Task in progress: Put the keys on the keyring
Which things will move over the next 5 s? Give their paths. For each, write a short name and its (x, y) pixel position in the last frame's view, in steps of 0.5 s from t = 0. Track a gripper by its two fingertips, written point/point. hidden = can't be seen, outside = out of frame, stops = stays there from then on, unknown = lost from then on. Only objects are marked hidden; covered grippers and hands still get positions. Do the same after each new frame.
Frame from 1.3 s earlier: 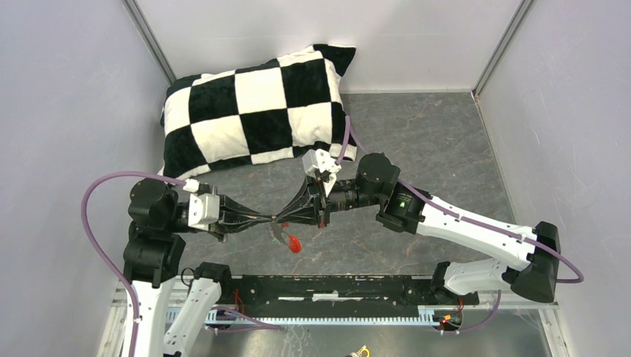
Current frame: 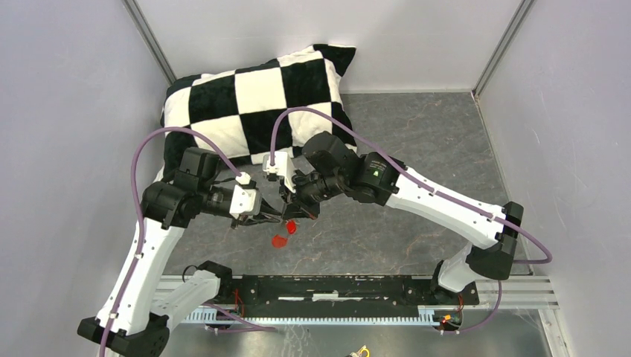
keyring with red grip and tagged keys: (284, 232) (286, 232) (289, 229) (295, 218) (297, 217) (292, 215) (290, 215) (288, 222) (290, 223) (288, 222) (296, 214)
robot's left gripper: (280, 217)/(280, 221) (279, 218)/(279, 218) (283, 210)/(283, 210) (288, 198)/(288, 198) (288, 195)/(288, 195) (286, 185)/(289, 201) (282, 192)/(283, 202) (283, 199)/(283, 206) (285, 202)/(285, 206) (286, 209)/(286, 209) (289, 195)/(289, 195)
robot's right gripper: (283, 215)/(283, 215) (280, 217)/(280, 217) (286, 213)/(286, 205) (300, 198)/(301, 188) (290, 192)/(290, 190) (285, 186)/(285, 186) (283, 196)/(283, 196) (283, 200)/(283, 200) (286, 203)/(286, 203) (287, 208)/(287, 206) (300, 213)/(313, 181)

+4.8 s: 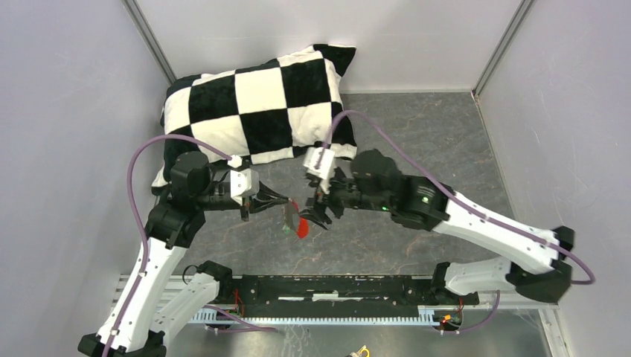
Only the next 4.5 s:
keyring with red grip and tagged keys: (296, 219) (295, 206) (294, 199) (302, 193) hidden (386, 186) (386, 188) stops
robot's left gripper: (288, 201)/(288, 201) (288, 189)/(288, 189) (286, 184)/(286, 184) (286, 172)/(293, 196) (276, 151)/(294, 172) (238, 164)/(261, 175) (233, 169)/(257, 178) (227, 179)/(250, 185) (230, 181)/(253, 185) (228, 170)/(251, 174)
robot's right gripper: (299, 212)/(308, 185) (292, 219)/(306, 190) (282, 211)/(300, 190) (312, 191)/(312, 191) (361, 174)/(361, 174) (383, 185)/(384, 184) (362, 191)/(384, 174) (427, 194)/(457, 196) (440, 177)/(468, 187) (435, 181)/(463, 185)

